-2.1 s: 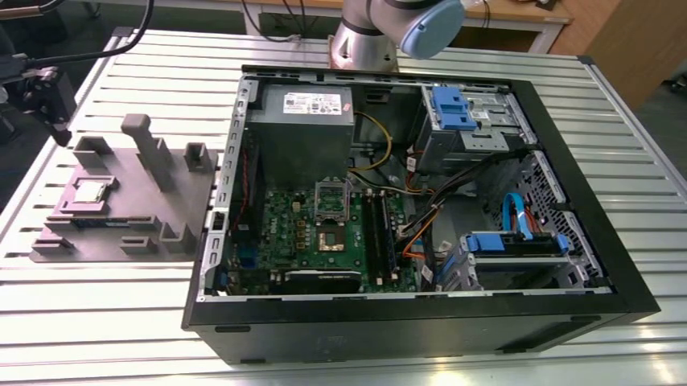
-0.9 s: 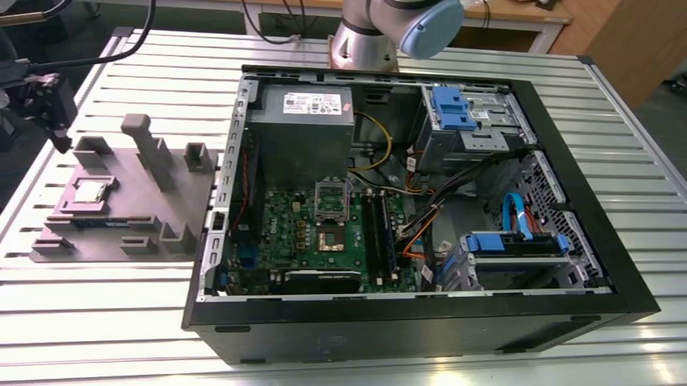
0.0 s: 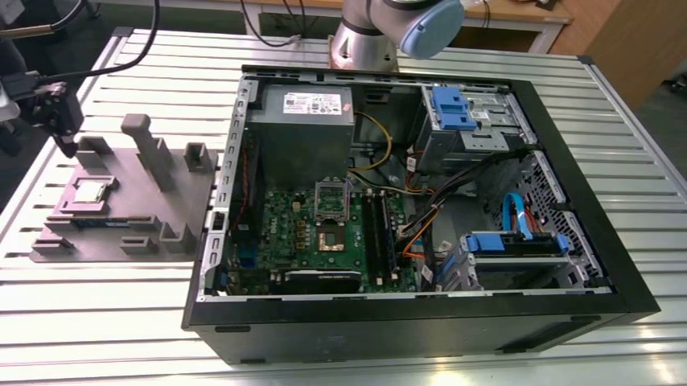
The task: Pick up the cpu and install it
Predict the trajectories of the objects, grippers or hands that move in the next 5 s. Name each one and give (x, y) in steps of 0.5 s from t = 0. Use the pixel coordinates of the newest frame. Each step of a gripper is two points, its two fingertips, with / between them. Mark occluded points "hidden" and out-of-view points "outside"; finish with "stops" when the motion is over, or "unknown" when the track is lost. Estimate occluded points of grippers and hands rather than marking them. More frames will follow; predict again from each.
gripper: (78, 163)/(29, 164) (81, 162)/(33, 163) (84, 165)/(36, 166) (85, 165)/(37, 166) (85, 165)/(37, 166) (87, 165)/(39, 166) (90, 169)/(43, 170) (93, 172)/(47, 173) (97, 173)/(52, 175) stops

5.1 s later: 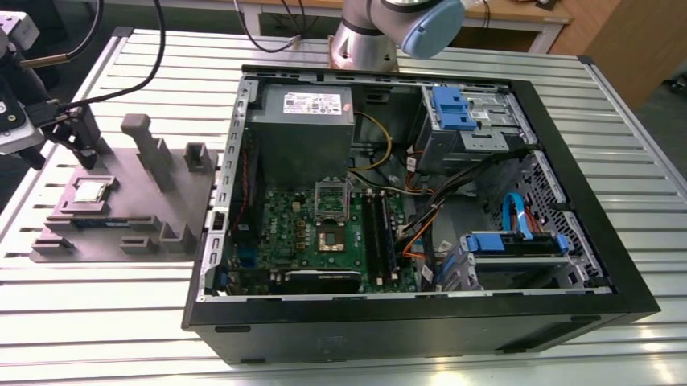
gripper: (98, 173)/(53, 176) (98, 174)/(53, 176) (100, 178)/(56, 180) (103, 181)/(60, 183) (106, 185)/(63, 187) (107, 187)/(64, 189) (107, 187)/(65, 189) (107, 187)/(65, 189) (108, 188)/(66, 190) (110, 192)/(68, 193) (112, 194)/(70, 196)

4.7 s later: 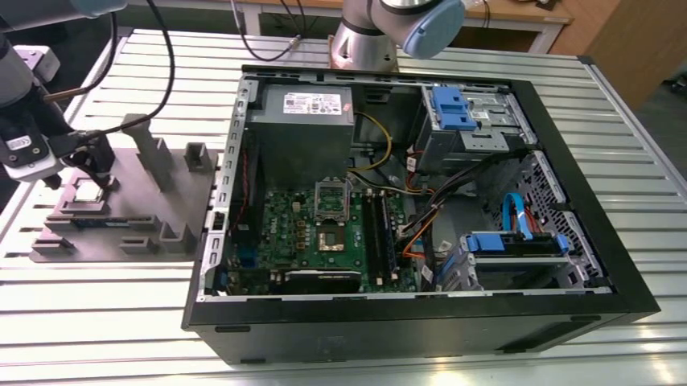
gripper: (111, 193)/(69, 195) (112, 194)/(70, 196) (113, 195)/(71, 196) (114, 195)/(72, 197) (115, 196)/(73, 198) (116, 198)/(75, 200) (118, 201)/(76, 202) (118, 202)/(78, 204) stops

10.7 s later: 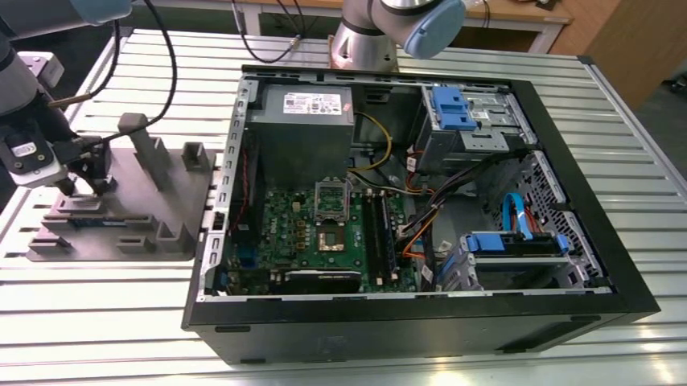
silver CPU chip: (83, 184) (74, 175) (65, 165) (56, 155) (47, 145) (36, 132) (25, 118) (12, 103) (2, 90) hidden hidden
gripper: (107, 198)/(81, 199) (101, 190)/(74, 192) (93, 181)/(65, 182) (85, 171)/(56, 172) (76, 160)/(45, 161) (66, 149)/(34, 149) (55, 136)/(22, 137) (44, 122)/(9, 123) (31, 107)/outside (18, 90)/outside (11, 83)/outside

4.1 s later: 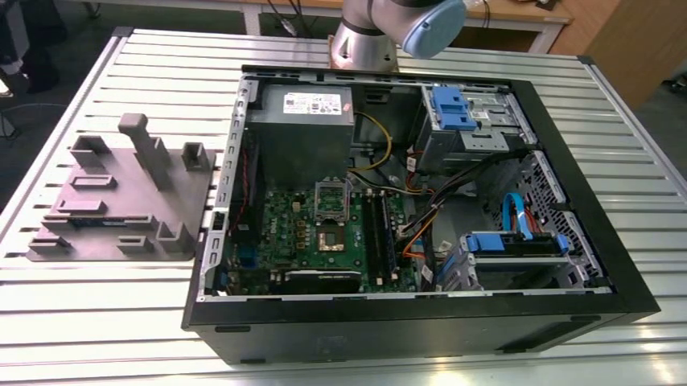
silver CPU chip: (0, 87) hidden hidden hidden hidden (0, 67) stops
gripper: (29, 104)/outside (15, 87)/outside (12, 83)/outside (11, 83)/outside (14, 83)/outside (21, 83)/outside (24, 83)/outside (29, 83)/outside (33, 83)/outside stops

